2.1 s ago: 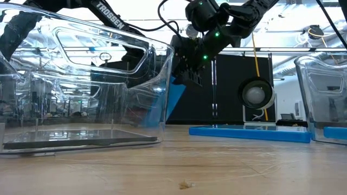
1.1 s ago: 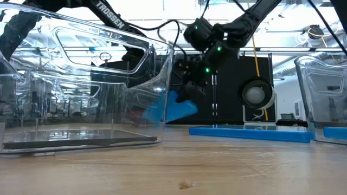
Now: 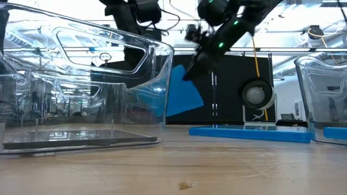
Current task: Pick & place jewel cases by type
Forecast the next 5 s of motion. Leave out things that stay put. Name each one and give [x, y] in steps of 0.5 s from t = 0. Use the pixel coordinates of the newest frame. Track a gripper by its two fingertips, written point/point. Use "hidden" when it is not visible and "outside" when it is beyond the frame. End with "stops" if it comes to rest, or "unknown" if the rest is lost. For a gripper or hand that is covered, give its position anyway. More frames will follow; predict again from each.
translucent blue jewel case: [171, 92] [198, 60] [224, 28] [239, 24] [243, 20] hidden hidden [309, 12] [335, 26] [340, 67] [340, 81]
robot's left gripper: [147, 79]/[149, 78] [126, 77]/[128, 74] [106, 43]/[102, 36] [89, 47]/[86, 41] [86, 50]/[83, 44] stops
robot's right gripper: [183, 81]/[183, 81] [225, 51]/[225, 51] [256, 17]/[256, 18] [274, 16]/[273, 17] [283, 14]/[281, 16] outside outside outside outside outside outside

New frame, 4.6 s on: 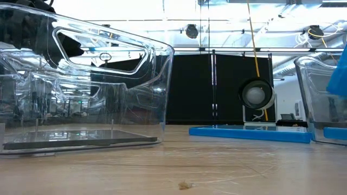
translucent blue jewel case: [339, 77] [340, 82] [329, 81] [333, 94] [333, 106] [331, 122] stops
clear plastic bin: [326, 99] [331, 102] [323, 108] [326, 108] stops
translucent blue jewel case: [336, 133] [338, 132] [327, 131] [330, 129] stops

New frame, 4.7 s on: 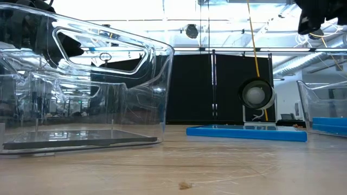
translucent blue jewel case: [248, 132] [248, 132] [248, 132] [248, 132] [240, 132] [215, 129] [199, 127] [198, 127] [195, 126] [191, 126] [188, 125]
robot's left gripper: [86, 52]/[82, 46] [86, 52]/[82, 46] [86, 52]/[82, 46] [86, 52]/[82, 46] [86, 52]/[82, 46] [88, 41]/[84, 34] stops
robot's right gripper: outside outside [206, 58]/[206, 58] [233, 113]/[233, 113] [247, 136]/[247, 136] [223, 132]/[223, 132] [196, 120]/[196, 120] [236, 136]/[236, 136] [213, 120]/[213, 120] [197, 121]/[197, 121] [222, 132]/[222, 132]

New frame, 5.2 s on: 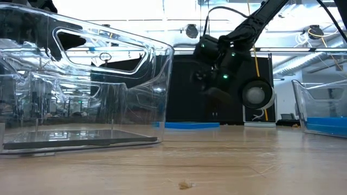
translucent blue jewel case: [187, 125] [183, 125] [189, 126] [203, 127] [203, 127] [203, 127] [203, 127] [203, 127] [202, 127] stops
robot's left gripper: [88, 41]/[84, 34] [88, 41]/[84, 34] [88, 41]/[84, 34] [88, 41]/[84, 34] [87, 45]/[84, 38] [124, 56]/[125, 52] [162, 101]/[163, 101] [165, 120]/[166, 120] [168, 120]/[168, 120] [169, 134]/[169, 137] [172, 135]/[171, 137]
robot's right gripper: [201, 122]/[201, 122] [180, 115]/[180, 115] [192, 134]/[192, 134] [202, 108]/[202, 108] [216, 83]/[216, 83] [217, 80]/[217, 80] [225, 92]/[225, 92] [232, 115]/[232, 115] [230, 132]/[230, 131] [226, 136]/[226, 135] [217, 127]/[217, 125]

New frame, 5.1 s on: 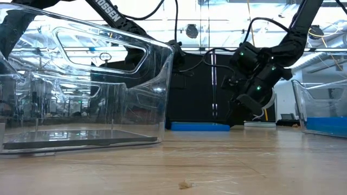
translucent blue jewel case: [200, 127] [199, 126] [222, 127] [245, 128] [250, 128] [250, 128] [242, 128] [237, 128] stops
robot's left gripper: [172, 135]/[171, 137] [171, 135]/[170, 137] [170, 136]/[170, 138] [176, 134]/[177, 136] [185, 130]/[187, 131] [192, 131]/[195, 130] [193, 130]/[196, 130] [183, 132]/[185, 134] [185, 131]/[188, 133] stops
robot's right gripper: [217, 128]/[217, 126] [219, 127]/[218, 125] [207, 95]/[206, 95] [207, 93]/[206, 92] [249, 115]/[250, 111] [267, 123]/[269, 119] [258, 127]/[259, 126] [248, 125]/[247, 123] [268, 128]/[265, 125] [264, 123]/[261, 119] [272, 126]/[270, 122]

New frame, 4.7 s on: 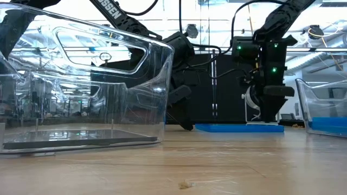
translucent blue jewel case: [239, 128] [239, 128] [234, 122] [229, 116] [223, 111] [221, 103] [218, 95] [214, 93] [211, 93] stops
robot's right gripper: [269, 126]/[266, 123] [270, 131]/[267, 128] [252, 128]/[249, 125] [247, 113]/[244, 110] [244, 103]/[242, 101] [235, 92]/[233, 92] [226, 85]/[223, 83] [219, 78]/[217, 73] [217, 72]/[215, 65] [216, 70]/[213, 62] [215, 68]/[212, 60]

